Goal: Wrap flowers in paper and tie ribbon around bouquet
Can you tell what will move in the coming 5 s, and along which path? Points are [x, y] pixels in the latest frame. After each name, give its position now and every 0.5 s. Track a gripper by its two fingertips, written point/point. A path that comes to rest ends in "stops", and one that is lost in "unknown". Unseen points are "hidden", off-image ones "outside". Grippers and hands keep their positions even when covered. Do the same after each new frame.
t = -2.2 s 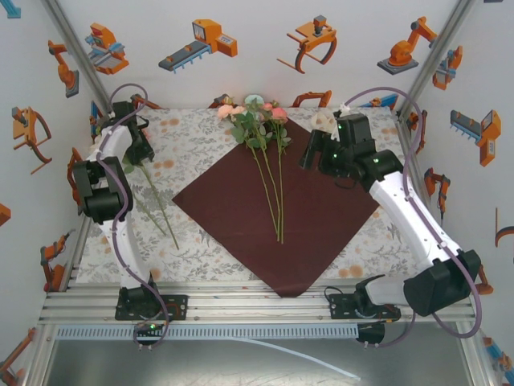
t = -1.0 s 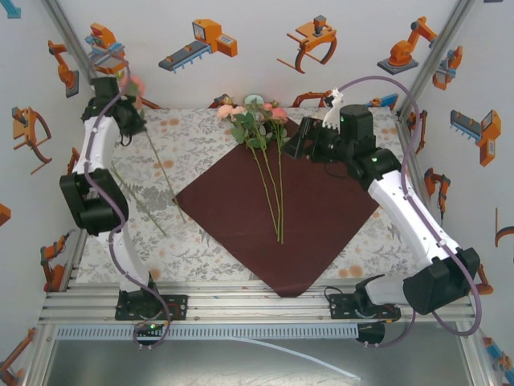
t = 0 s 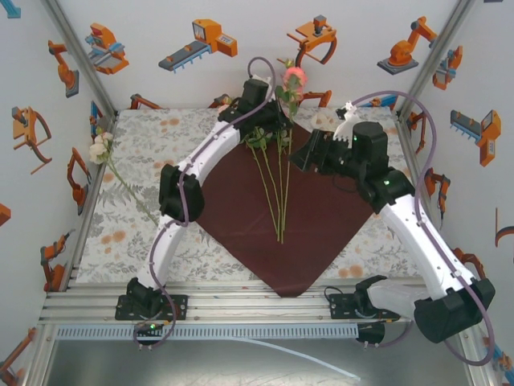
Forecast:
pink double-bloom flower: [289, 137] [289, 157] [296, 163] [299, 166] stops
white flower: [123, 179] [123, 179] [123, 179] [123, 179] [123, 179] [123, 179] [124, 180] [123, 161] [153, 126] [225, 116] [274, 143]
robot's left gripper: [290, 115]/[290, 115] [290, 135]/[290, 135] [283, 127]/[290, 125] [167, 95]/[178, 91] [110, 169]/[122, 162] [110, 179]/[121, 172] [117, 181]/[122, 178] [122, 171]/[122, 171] [129, 125]/[129, 125] [235, 117]/[235, 117] [276, 134]/[276, 134]
robot's right gripper: [297, 143]/[315, 145] [302, 149]/[320, 151] [302, 149]/[321, 152] [294, 147]/[311, 150] [289, 145]/[307, 148] [296, 144]/[314, 148] [302, 149]/[320, 154] [309, 143]/[329, 148] [307, 140]/[326, 145] [305, 138]/[324, 143] [310, 141]/[329, 146]

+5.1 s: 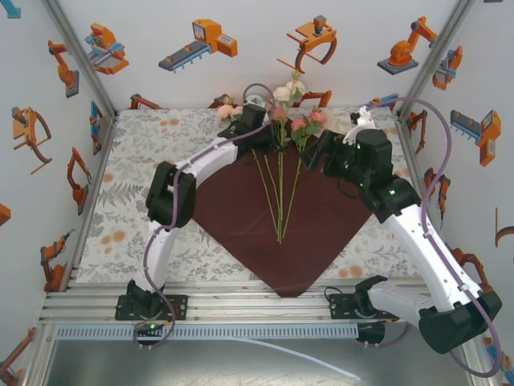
maroon wrapping paper: [283, 203] [283, 203] [283, 203] [283, 203] [283, 203] [283, 203] [290, 201] [293, 194] [293, 191] [292, 195] [290, 202]
white flower: [284, 148] [286, 156] [287, 161] stops
robot's left gripper: [280, 138]/[280, 138] [283, 151]/[285, 150] [272, 142]/[279, 140] [211, 171]/[219, 163] [204, 234]/[216, 220] [212, 237]/[222, 228] [229, 230]/[237, 222] [240, 215]/[240, 215] [237, 217]/[237, 217] [236, 216]/[236, 216] [231, 210]/[234, 208]
robot's right gripper: [311, 142]/[330, 147] [312, 143]/[331, 148] [317, 149]/[337, 155] [329, 197]/[350, 207] [335, 231]/[355, 242] [341, 225]/[359, 238] [341, 233]/[356, 249] [334, 234]/[347, 251] [332, 202]/[346, 213] [310, 209]/[320, 210] [312, 206]/[324, 205]

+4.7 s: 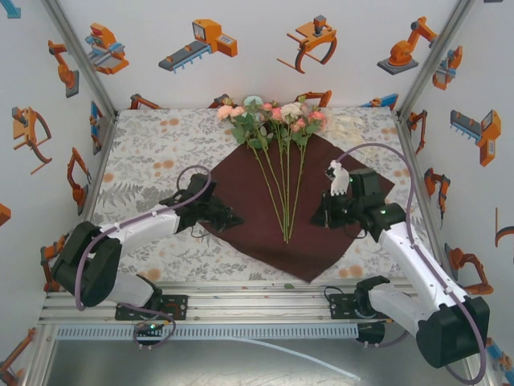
maroon wrapping paper: [292, 199] [289, 204] [288, 204] [288, 204] [290, 200] [289, 195] [290, 193] [292, 189] [290, 189] stops
robot's left gripper: [233, 213]/[233, 213] [222, 221]/[228, 214] [219, 244]/[228, 233] [230, 244]/[236, 237] [240, 233]/[240, 233] [239, 231]/[239, 231] [238, 231]/[238, 231] [238, 192]/[249, 189] [260, 208]/[272, 223] [274, 210]/[281, 219] [273, 194]/[273, 194]
robot's right gripper: [311, 208]/[312, 208] [321, 205]/[337, 208] [339, 207]/[354, 216] [344, 213]/[360, 223] [348, 219]/[365, 238] [337, 234]/[352, 254] [338, 244]/[340, 248] [339, 240]/[339, 240] [339, 229]/[339, 229] [337, 218]/[337, 220] [337, 178]/[349, 186]

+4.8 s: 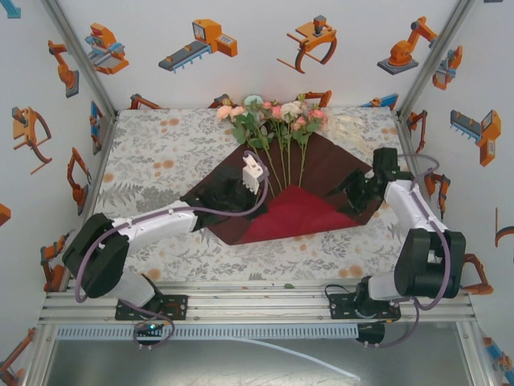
robot's left gripper: [271, 199]/[271, 199] [270, 191]/[270, 191] [270, 181]/[270, 181] [263, 176]/[267, 177] [264, 188]/[277, 195] [263, 208]/[263, 208] [264, 204]/[264, 204] [263, 193]/[263, 193] [258, 188]/[258, 188] [254, 190]/[254, 190] [252, 190]/[252, 190]
robot's right gripper: [337, 189]/[345, 202] [317, 174]/[333, 175] [300, 189]/[309, 183] [302, 181]/[302, 181] [302, 171]/[302, 171] [302, 190]/[302, 190] [305, 190]/[305, 190] [302, 183]/[314, 181] [307, 192]/[322, 192] [304, 199]/[317, 198] [305, 192]/[315, 192]

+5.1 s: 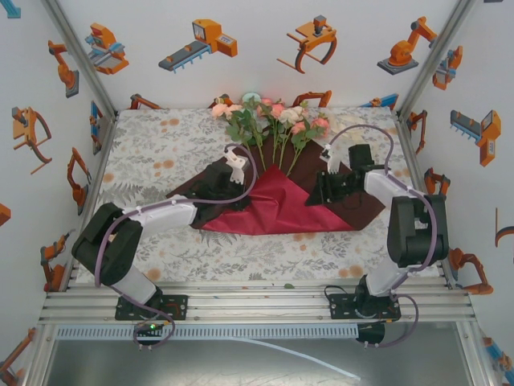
robot's left gripper: [251, 189]/[251, 189] [247, 188]/[247, 188] [255, 185]/[257, 186] [244, 176]/[256, 180] [263, 196]/[268, 197] [269, 196]/[274, 198] [243, 212]/[249, 213] [211, 226]/[217, 226] [237, 189]/[243, 190] [227, 209]/[234, 208] [154, 197]/[166, 188]
robot's right gripper: [305, 192]/[312, 192] [313, 193]/[313, 193] [318, 196]/[318, 196] [317, 202]/[321, 203] [321, 198]/[331, 199] [297, 203]/[307, 204] [317, 222]/[328, 226] [326, 225]/[338, 229] [308, 204]/[320, 208] [314, 211]/[326, 214] [319, 189]/[332, 190]

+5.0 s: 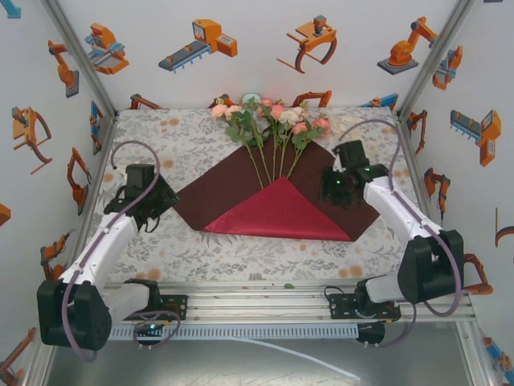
maroon wrapping paper: [280, 189] [280, 189] [283, 188] [284, 187] [288, 187] [292, 187] [294, 187] [299, 186] [304, 187] [308, 189] [309, 189]
robot's left gripper: [155, 196]/[167, 188] [157, 211]/[167, 200] [173, 201]/[181, 193] [182, 197]/[189, 188] [190, 185]/[190, 185] [209, 176]/[209, 176] [212, 174]/[212, 174] [224, 178]/[224, 178] [239, 169]/[239, 169] [258, 164]/[258, 164] [269, 161]/[269, 161]
robot's right gripper: [320, 189]/[333, 191] [259, 205]/[260, 205] [255, 218]/[255, 218] [255, 218]/[255, 218] [255, 218]/[255, 218] [254, 208]/[258, 206] [260, 223]/[262, 222] [254, 216]/[259, 214] [282, 209]/[287, 207] [289, 195]/[302, 196] [283, 192]/[298, 201]

